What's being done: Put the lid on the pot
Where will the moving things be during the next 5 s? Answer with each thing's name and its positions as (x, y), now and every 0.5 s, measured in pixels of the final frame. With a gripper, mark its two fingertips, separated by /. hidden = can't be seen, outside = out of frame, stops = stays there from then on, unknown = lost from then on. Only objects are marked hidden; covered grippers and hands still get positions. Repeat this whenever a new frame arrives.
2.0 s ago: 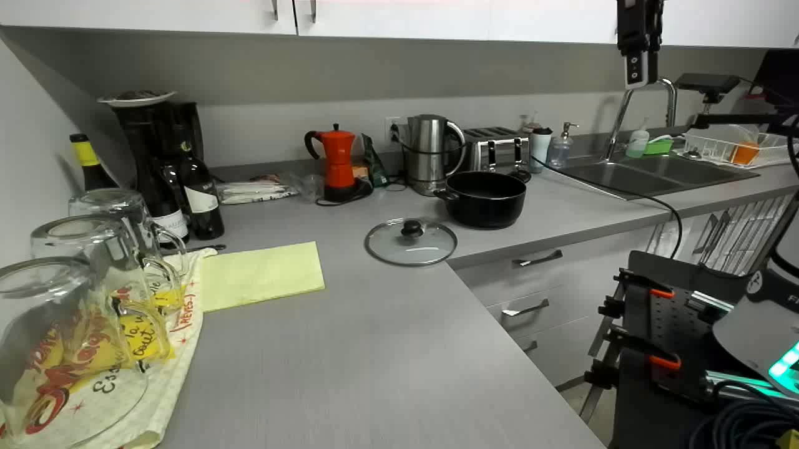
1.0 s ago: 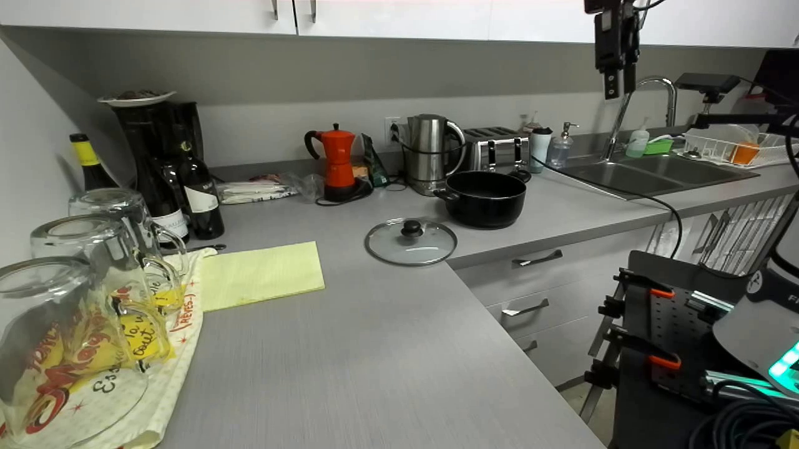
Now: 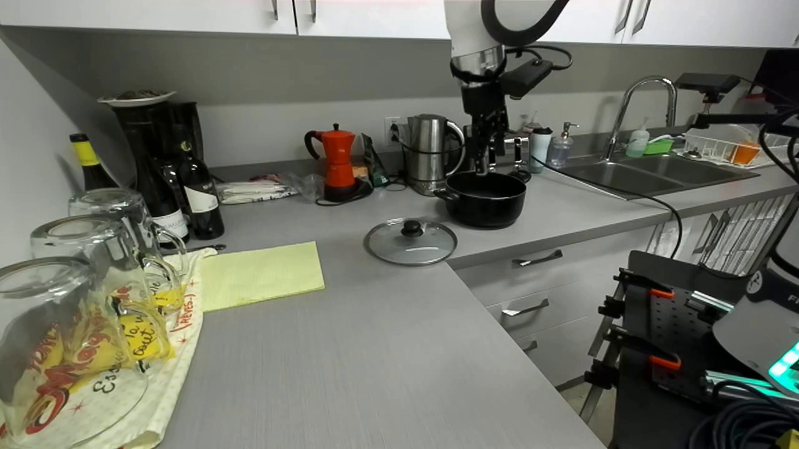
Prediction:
glass lid with black knob: (411, 241) (411, 241) (411, 241) (411, 241) (411, 241) (411, 241) (411, 241) (412, 240) (404, 237) (414, 219) (441, 190)
gripper: (500, 155)/(483, 173) (466, 172)/(447, 188) (442, 188)/(424, 203) (430, 201)/(412, 215) (428, 209)/(410, 224) (427, 216)/(409, 232) (424, 219)/(409, 233) (421, 223)/(411, 231) (413, 220)/(404, 228) (422, 200)/(414, 210) (451, 167)/(443, 175)

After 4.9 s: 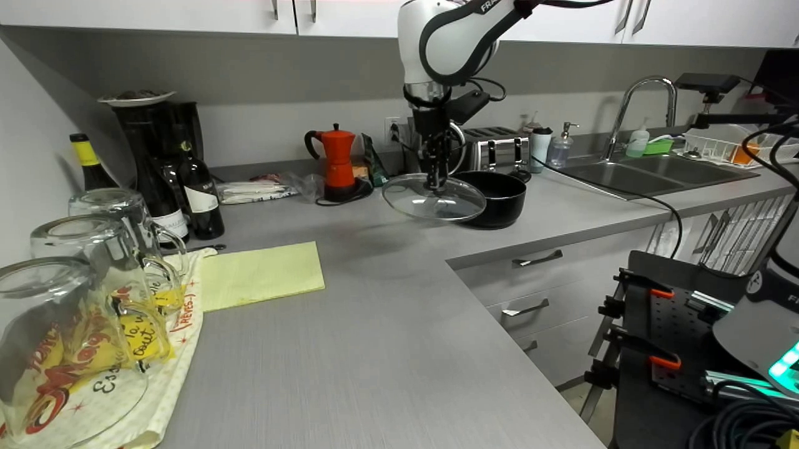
glass lid with black knob: (434, 197) (460, 169) (476, 167) (488, 169) (488, 172) (488, 173) (488, 175) (487, 177) stops
gripper: (444, 177)/(435, 186) (470, 150)/(460, 156) (491, 149)/(480, 154) (498, 154)/(485, 158) (499, 157)/(485, 161) (498, 159)/(484, 162) (499, 161)/(484, 163) (495, 164)/(480, 166) stops

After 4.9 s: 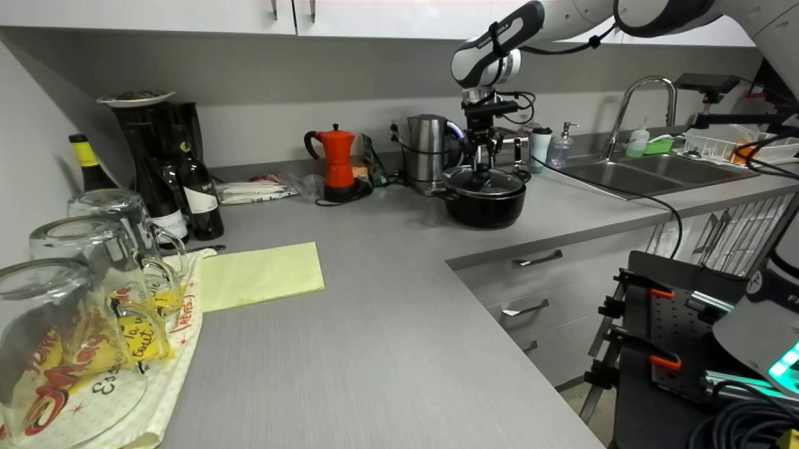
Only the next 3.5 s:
gripper: (491, 168)/(477, 171) (492, 169)/(477, 171) (494, 170)/(479, 172) (499, 169)/(484, 171) (502, 170)/(487, 172) (502, 171)/(487, 173) (506, 168)/(484, 171) (508, 164)/(480, 168)

